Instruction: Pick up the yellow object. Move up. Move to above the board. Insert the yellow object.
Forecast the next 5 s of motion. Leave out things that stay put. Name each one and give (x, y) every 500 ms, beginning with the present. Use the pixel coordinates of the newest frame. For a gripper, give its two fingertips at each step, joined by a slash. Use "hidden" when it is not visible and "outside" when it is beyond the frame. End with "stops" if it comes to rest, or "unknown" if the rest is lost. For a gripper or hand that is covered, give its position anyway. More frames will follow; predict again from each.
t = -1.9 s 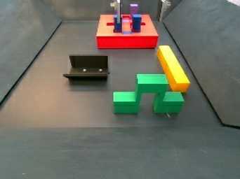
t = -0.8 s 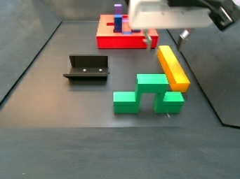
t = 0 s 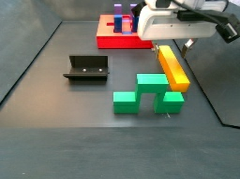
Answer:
yellow bar: (172, 68) (172, 68) (172, 68) (172, 68) (175, 68) (175, 67) (174, 65) (175, 59) (183, 38) (204, 2) hidden
gripper: (155, 58)/(181, 57) (158, 64)/(183, 62) (161, 68)/(186, 66) (161, 70)/(186, 68) (167, 67)/(178, 67) (166, 66)/(177, 65) (166, 65)/(177, 65) (165, 62)/(176, 62) (170, 40)/(183, 39) outside outside

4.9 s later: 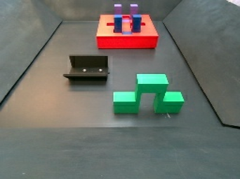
yellow bar: hidden hidden hidden hidden hidden hidden (117, 2) (118, 2) (119, 3) (122, 4) (125, 5)
gripper: outside outside outside outside outside outside outside (115, 3)/(124, 3) (116, 3)/(125, 3) (116, 3)/(125, 3) (119, 4)/(128, 4)

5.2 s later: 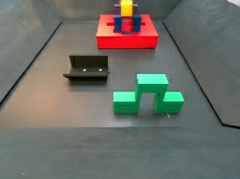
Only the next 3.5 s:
yellow bar: (126, 5) (128, 6) (128, 6) (127, 8) (126, 12) (127, 17) (127, 19) (126, 22)
gripper: (121, 5)/(130, 5) (122, 6)/(132, 6) (122, 6)/(131, 6) (120, 8)/(130, 8) (121, 11)/(129, 11) (121, 18)/(130, 17) (121, 21)/(129, 20) (121, 23)/(129, 22)

